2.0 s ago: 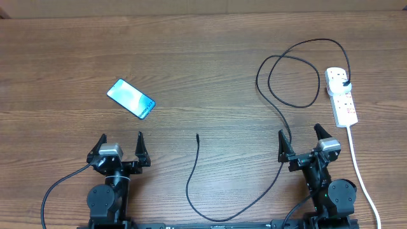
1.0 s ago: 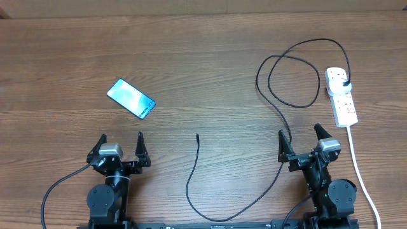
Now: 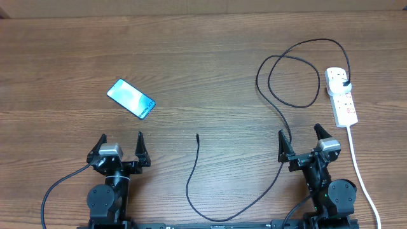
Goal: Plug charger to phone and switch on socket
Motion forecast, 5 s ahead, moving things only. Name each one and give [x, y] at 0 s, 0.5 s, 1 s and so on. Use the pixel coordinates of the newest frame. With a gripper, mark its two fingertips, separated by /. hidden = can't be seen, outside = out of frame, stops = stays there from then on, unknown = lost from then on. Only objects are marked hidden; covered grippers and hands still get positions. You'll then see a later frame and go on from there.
robot's left gripper: [106, 136]/[140, 133] [106, 136]/[140, 133] [106, 136]/[140, 133] [107, 136]/[140, 135] [99, 127]/[137, 127] [100, 85]/[136, 81] [107, 97]/[136, 80] [112, 99]/[133, 75] [120, 106]/[139, 85] stops

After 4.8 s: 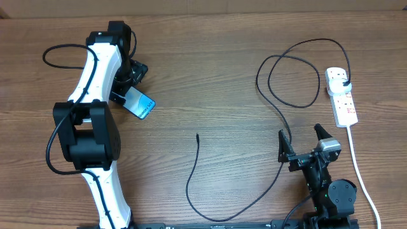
robot's left gripper: [122, 104]/[138, 81] [125, 109]/[141, 87] [128, 113]/[144, 91] [128, 112]/[143, 90] [128, 112]/[143, 90] [128, 113]/[143, 91] [128, 113]/[143, 92] stops

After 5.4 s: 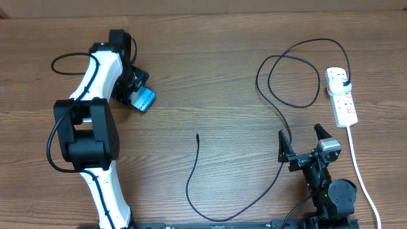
blue-screen smartphone: [132, 93] [158, 74] [179, 64] [185, 65] [187, 67] [187, 68] [188, 70] [187, 73] [184, 78] stops
robot's left gripper: [129, 101]/[141, 85] [155, 79]/[164, 59] [180, 74]/[183, 49] [183, 75]/[185, 50] [188, 79]/[191, 54] [188, 80]/[191, 55] [187, 80]/[191, 56] [185, 82]/[190, 58] [183, 88]/[191, 66] stops
robot's right gripper: [282, 132]/[315, 125] [282, 132]/[315, 125] [282, 131]/[315, 125] [282, 132]/[315, 125] [282, 131]/[315, 125] [282, 132]/[315, 125] [282, 132]/[315, 125] [282, 131]/[315, 125] [282, 131]/[315, 125] [276, 134]/[308, 122] [277, 130]/[309, 115]

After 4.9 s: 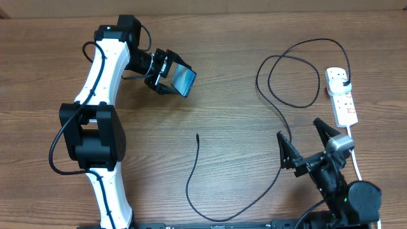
blue-screen smartphone: [182, 80] [182, 80] [181, 82] [180, 86] [190, 91] [213, 100] [225, 108] [235, 112] [238, 114] [237, 113] [240, 116]
robot's left gripper: [181, 90]/[190, 68] [181, 90]/[190, 68] [176, 92]/[186, 71] [178, 96]/[190, 77] [188, 101]/[199, 82] [211, 111]/[223, 92] [223, 118]/[235, 99] [234, 123]/[246, 104] [238, 125]/[250, 106] [236, 123]/[248, 105] [238, 126]/[251, 107]
robot's right gripper: [280, 133]/[314, 120] [252, 117]/[274, 106] [239, 123]/[244, 112] [239, 112]/[249, 113] [237, 103]/[252, 116] [231, 107]/[248, 120] [234, 107]/[253, 120] [237, 107]/[256, 121] [239, 113]/[254, 125] [241, 112]/[249, 119] [242, 114]/[247, 118]

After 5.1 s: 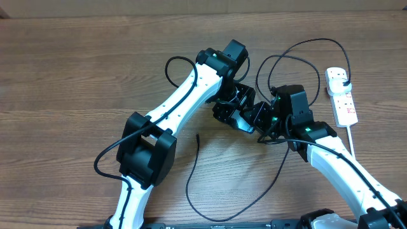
blue-screen smartphone: [241, 116] [241, 116] [240, 116] [240, 117] [238, 94] [237, 74] [238, 67] [240, 66] [243, 60] [246, 54] [247, 51]
robot's left gripper: [238, 126]/[250, 107] [237, 126]/[249, 107] [237, 126]/[249, 107] [235, 129]/[252, 104] [221, 100]/[240, 73] [204, 74]/[223, 40] [208, 75]/[227, 40] [216, 80]/[232, 47] [220, 72]/[237, 40] [225, 64]/[243, 31] [228, 52]/[246, 19]
robot's right gripper: [242, 114]/[247, 118] [245, 116]/[247, 118] [245, 117]/[247, 118] [248, 118]/[248, 118] [252, 104]/[252, 104] [245, 73]/[245, 73] [245, 69]/[245, 69] [245, 67]/[245, 67] [246, 66]/[246, 66] [249, 63]/[249, 63] [255, 54]/[255, 54]

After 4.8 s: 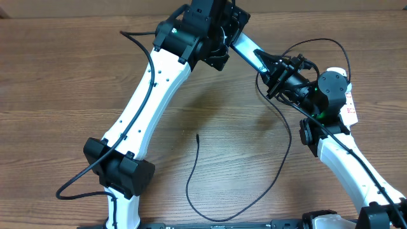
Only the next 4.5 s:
blue-screen smartphone: [247, 51] [247, 50] [248, 49] [248, 49] [249, 48] [249, 48] [247, 49] [204, 56] [157, 65] [148, 73]
robot's left gripper: [227, 53]/[245, 20] [228, 51]/[245, 20] [232, 44]/[241, 28] [235, 37]/[239, 32] [236, 36]/[239, 32] [238, 34]/[239, 33] [234, 36]/[234, 35] [189, 30]/[189, 30] [161, 51]/[161, 51] [157, 57]/[157, 57]
robot's right gripper: [254, 54]/[254, 54] [255, 54]/[255, 54] [255, 54]/[255, 54] [255, 54]/[255, 54] [255, 53]/[255, 53] [257, 50]/[255, 53] [263, 38]/[247, 63] [255, 46]/[245, 72] [240, 58]/[241, 75] [224, 74]/[248, 87]

